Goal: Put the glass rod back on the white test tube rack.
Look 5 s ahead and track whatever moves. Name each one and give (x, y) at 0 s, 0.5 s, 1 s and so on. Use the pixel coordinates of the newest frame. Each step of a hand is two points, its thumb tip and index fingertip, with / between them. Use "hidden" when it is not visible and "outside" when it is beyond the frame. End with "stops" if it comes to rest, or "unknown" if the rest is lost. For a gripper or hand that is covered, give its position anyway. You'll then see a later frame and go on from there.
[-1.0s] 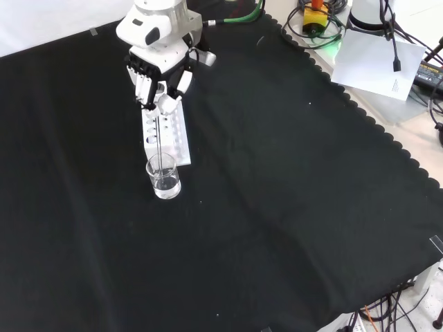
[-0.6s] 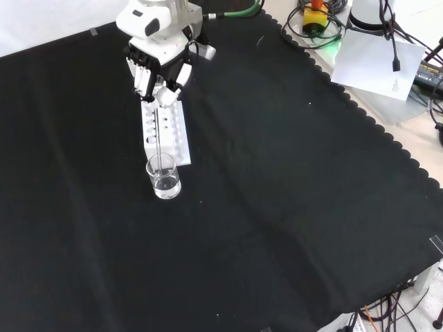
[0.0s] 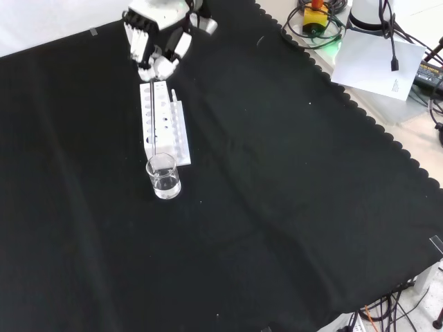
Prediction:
glass rod: (153, 114) (149, 77) (156, 63) (165, 66) (165, 74) (165, 82) (165, 90) (165, 98) (165, 106) (163, 113) (161, 117)
white five-fingered robot hand: (157, 73)/(148, 76) (155, 36)/(145, 36) (161, 25)/(152, 25) (172, 27)/(163, 28) (170, 35)/(161, 37) (170, 43)/(160, 45) (169, 52)/(160, 53) (168, 60)/(159, 62) (168, 69)/(159, 72) (164, 78)/(155, 81) (161, 83)/(153, 87)

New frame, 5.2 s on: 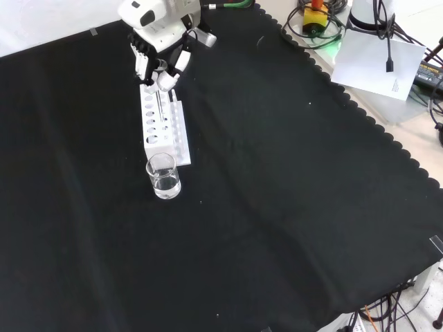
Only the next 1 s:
white five-fingered robot hand: (161, 85)/(153, 89) (162, 82)/(153, 85) (164, 76)/(143, 79)

